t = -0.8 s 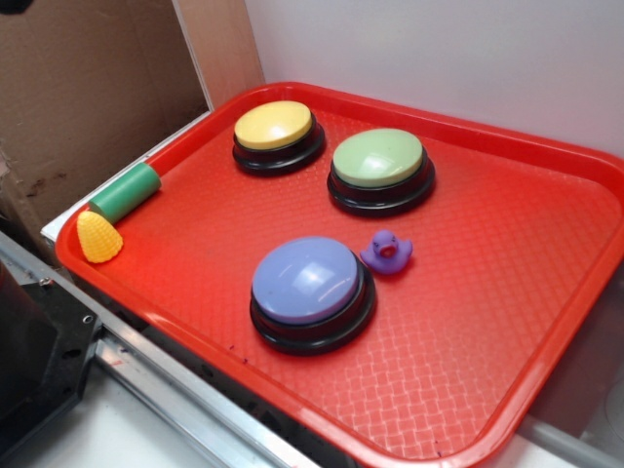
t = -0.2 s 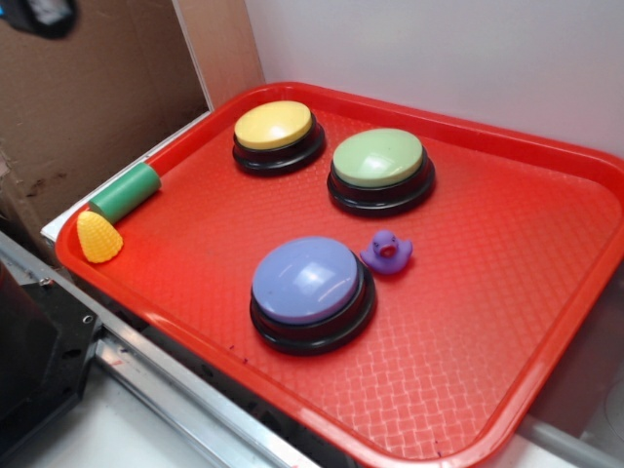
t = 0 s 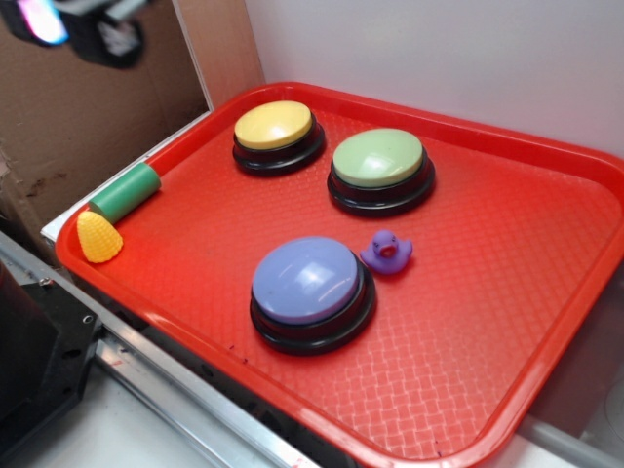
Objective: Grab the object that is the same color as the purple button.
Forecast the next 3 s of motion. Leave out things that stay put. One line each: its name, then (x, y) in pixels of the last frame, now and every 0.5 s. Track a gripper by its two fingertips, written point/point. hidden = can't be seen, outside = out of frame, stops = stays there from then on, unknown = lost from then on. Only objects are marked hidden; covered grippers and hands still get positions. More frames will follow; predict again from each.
purple rubber duck: (387, 254) (387, 254) (387, 254) (378, 231) (369, 208) (360, 186) (267, 44)
robot's right gripper: (65, 47)/(123, 59) (259, 131)/(327, 143) (351, 203)/(422, 230) (367, 241)/(435, 274) (384, 249)/(434, 273) (362, 215)/(411, 237) (265, 65)/(318, 68)

